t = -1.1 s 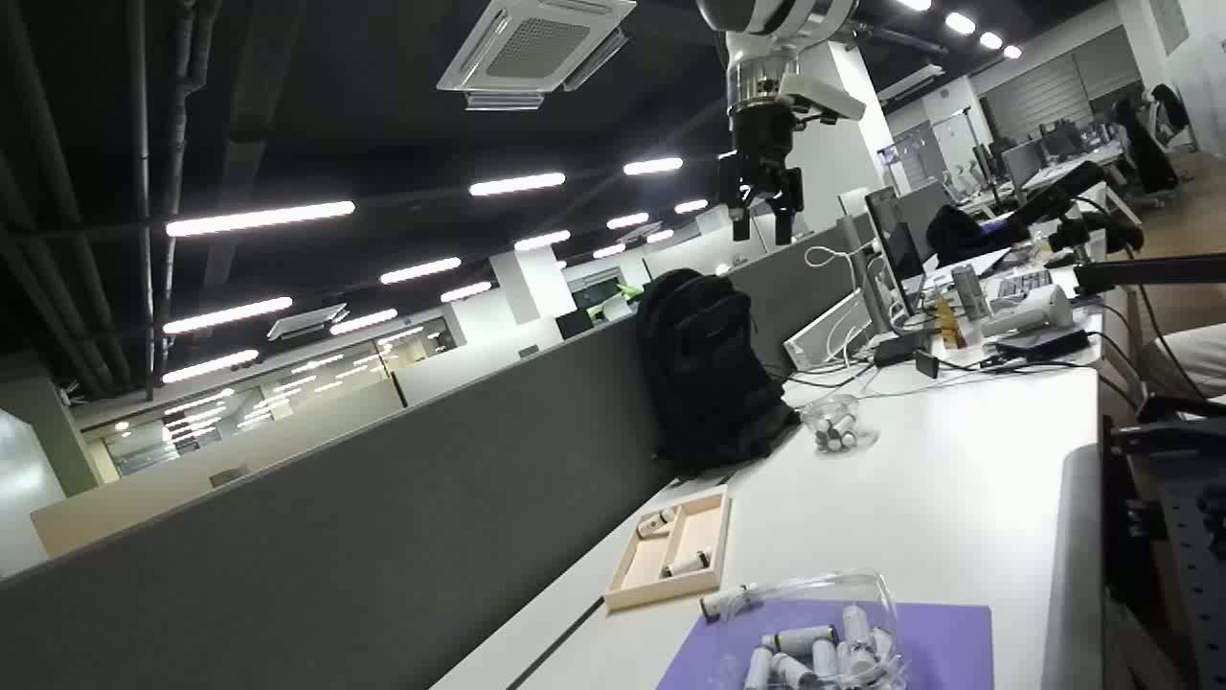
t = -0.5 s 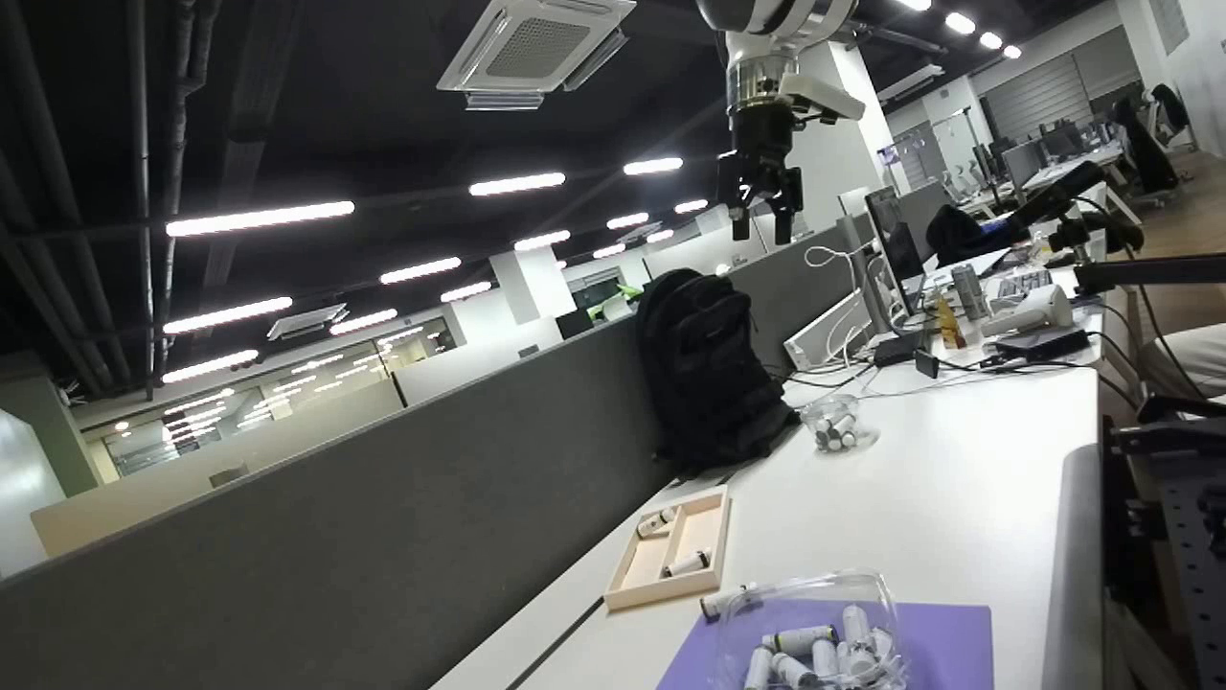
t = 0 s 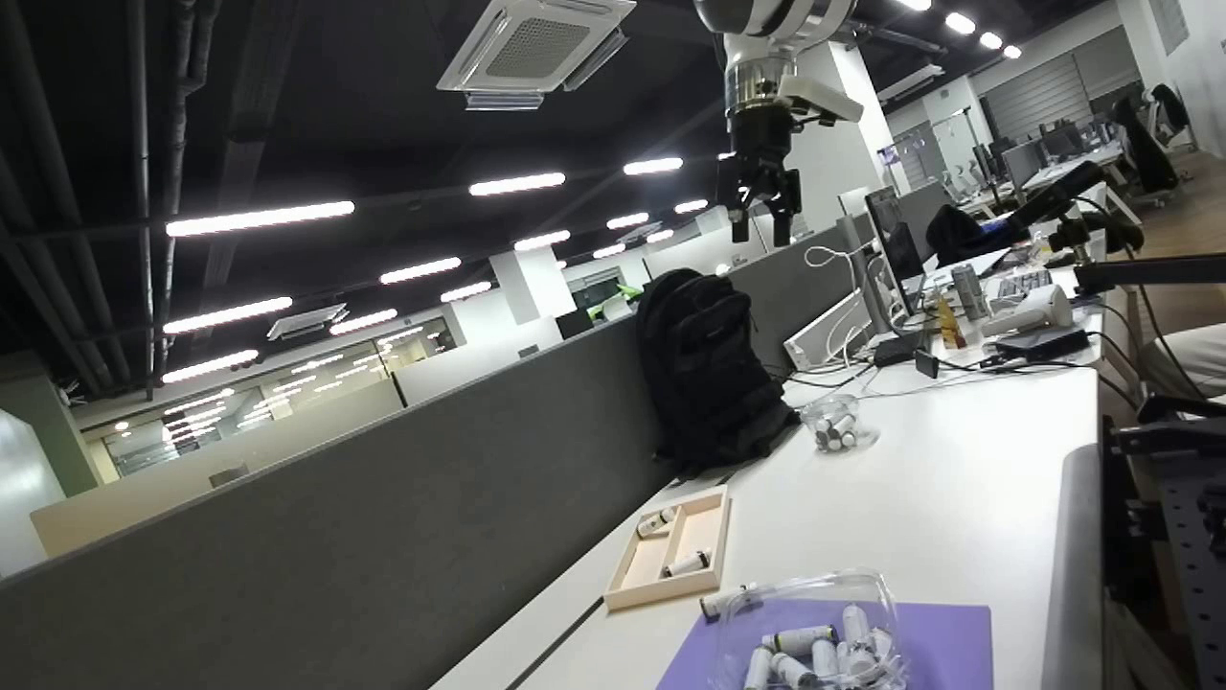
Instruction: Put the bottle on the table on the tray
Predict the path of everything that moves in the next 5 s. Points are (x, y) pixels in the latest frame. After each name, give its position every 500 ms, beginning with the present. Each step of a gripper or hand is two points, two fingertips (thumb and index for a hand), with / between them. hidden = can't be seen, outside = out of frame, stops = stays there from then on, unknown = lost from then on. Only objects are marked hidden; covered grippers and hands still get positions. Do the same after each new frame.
small white bottle with dark cap: (730, 602) (730, 602) (730, 602) (730, 602) (730, 602) (730, 602) (730, 602) (730, 602) (721, 592) (707, 576) (694, 549)
black two-finger gripper: (739, 241)/(782, 245) (709, 333)/(737, 330) (684, 439)/(701, 429) (703, 479)/(712, 470) (721, 519)/(723, 510) (742, 559)/(738, 548) (756, 590)/(751, 579) (751, 610)/(744, 597) (732, 606)/(726, 593) (710, 591)/(705, 579) (691, 562)/(690, 552)
operator's hand: outside outside outside outside outside outside (1215, 220)/(1201, 240) (1209, 223)/(1192, 247) (1193, 213)/(1175, 238) (1172, 197)/(1154, 222) (1145, 201)/(1127, 225)

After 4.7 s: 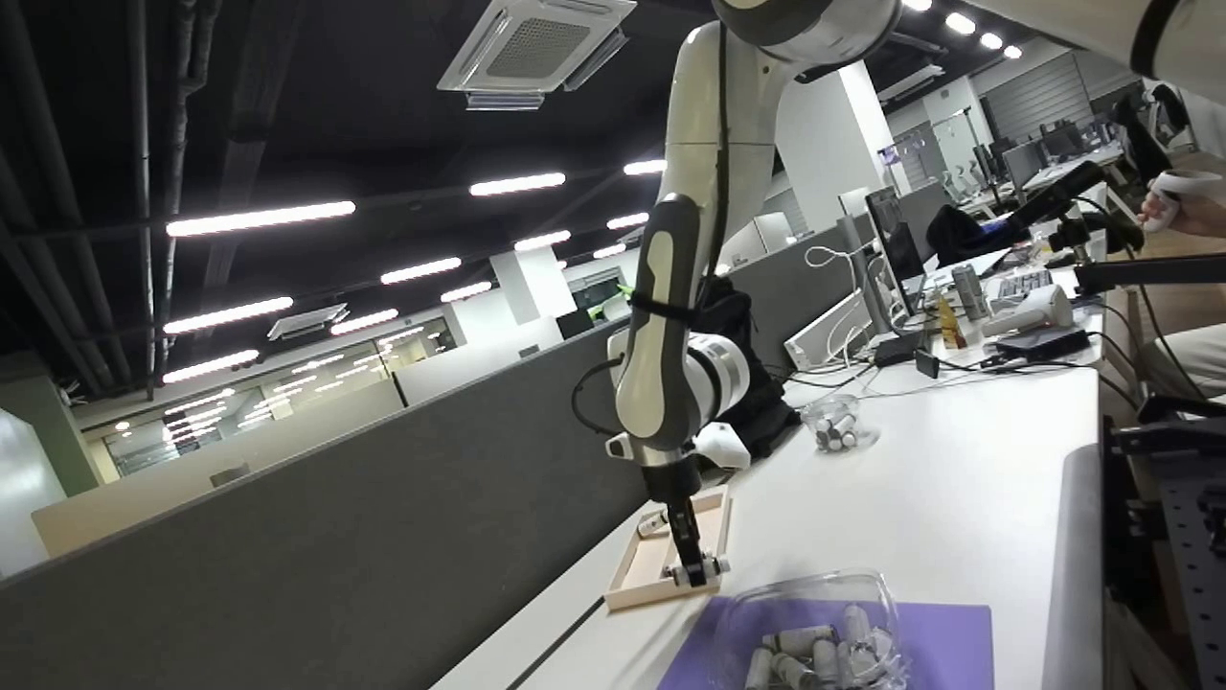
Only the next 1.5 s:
small white bottle with dark cap: (701, 569) (687, 530) (687, 530) (688, 544)
black two-finger gripper: (699, 585)/(695, 573) (683, 543)/(685, 534) (685, 541)/(689, 531) (676, 552)/(686, 533)
operator's hand: (1163, 190)/(1144, 215) (1130, 211)/(1112, 235) (1112, 224)/(1096, 247) (1125, 213)/(1107, 236)

